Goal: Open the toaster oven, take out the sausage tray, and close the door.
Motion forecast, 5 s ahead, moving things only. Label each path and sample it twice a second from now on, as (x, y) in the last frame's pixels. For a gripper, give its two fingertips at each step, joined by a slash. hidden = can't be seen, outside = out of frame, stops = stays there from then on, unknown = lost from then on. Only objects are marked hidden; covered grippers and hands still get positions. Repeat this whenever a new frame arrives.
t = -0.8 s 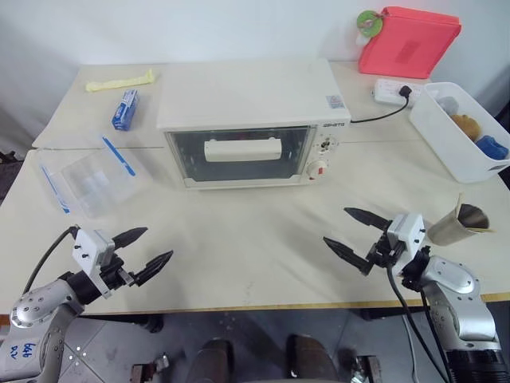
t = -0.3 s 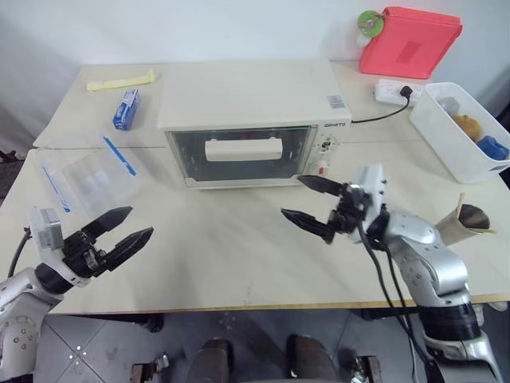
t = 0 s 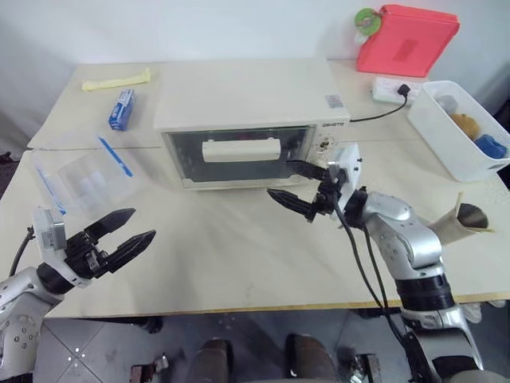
glass oven door with white handle: (240, 156) (233, 164) (237, 188) (243, 201) (244, 212) (238, 219) (235, 219) (231, 220) (229, 220) (232, 220) (236, 219)
ridged metal tray: hidden (232, 136) (233, 136) (239, 135) (240, 135) (234, 136) (228, 136) (223, 136) (219, 139) (226, 164) (237, 188)
red sausage: hidden (235, 131) (237, 132) (243, 131) (243, 131) (237, 132) (232, 132) (226, 132) (223, 135) (233, 159) (244, 180)
left gripper: (135, 209)/(156, 231) (147, 207)/(167, 227) (124, 168)/(135, 176) (175, 184)/(178, 189) (202, 203)/(202, 207) (202, 222)/(202, 226) (185, 201)/(194, 210) (168, 179)/(187, 194) (162, 161)/(185, 179) (161, 174)/(181, 186) (162, 198)/(177, 203)
right gripper: (285, 162)/(266, 190) (263, 162)/(249, 199) (265, 194)/(257, 239) (287, 207)/(278, 249) (299, 189)/(285, 228) (273, 156)/(256, 194) (256, 151)/(245, 178) (239, 147)/(234, 163) (229, 148)/(229, 154) (237, 178)/(239, 183) (249, 203)/(252, 208)

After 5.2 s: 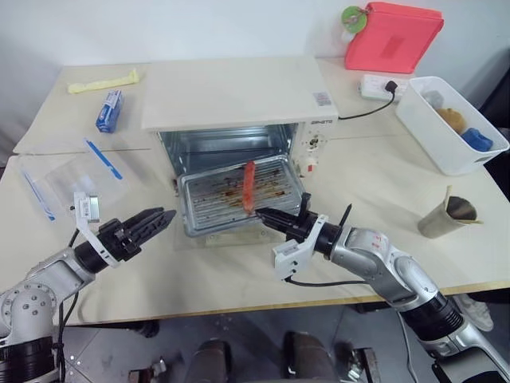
glass oven door with white handle: (237, 219) (233, 219) (233, 219) (233, 219) (233, 219) (233, 211) (233, 188) (233, 166) (237, 157) stops
ridged metal tray: (242, 195) (229, 196) (219, 199) (194, 212) (139, 235) (100, 242) (114, 246) (128, 249) (180, 248) (246, 239) (257, 242)
red sausage: (249, 187) (237, 186) (229, 188) (207, 198) (154, 217) (117, 231) (123, 246) (128, 261) (170, 258) (228, 244) (243, 246)
left gripper: (164, 208)/(176, 211) (185, 196)/(184, 201) (196, 203)/(193, 208) (175, 220)/(173, 224) (123, 252)/(125, 256) (89, 264)/(93, 268) (102, 266)/(106, 270) (116, 267)/(119, 271) (162, 256)/(163, 261) (220, 239)/(219, 243) (213, 236)/(218, 241)
right gripper: (255, 210)/(258, 215) (246, 210)/(249, 215) (242, 208)/(244, 221) (260, 210)/(261, 230) (301, 218)/(302, 225) (309, 220)/(308, 226) (320, 213)/(316, 227) (330, 205)/(324, 228) (351, 222)/(340, 261) (370, 242)/(352, 283) (365, 239)/(347, 281)

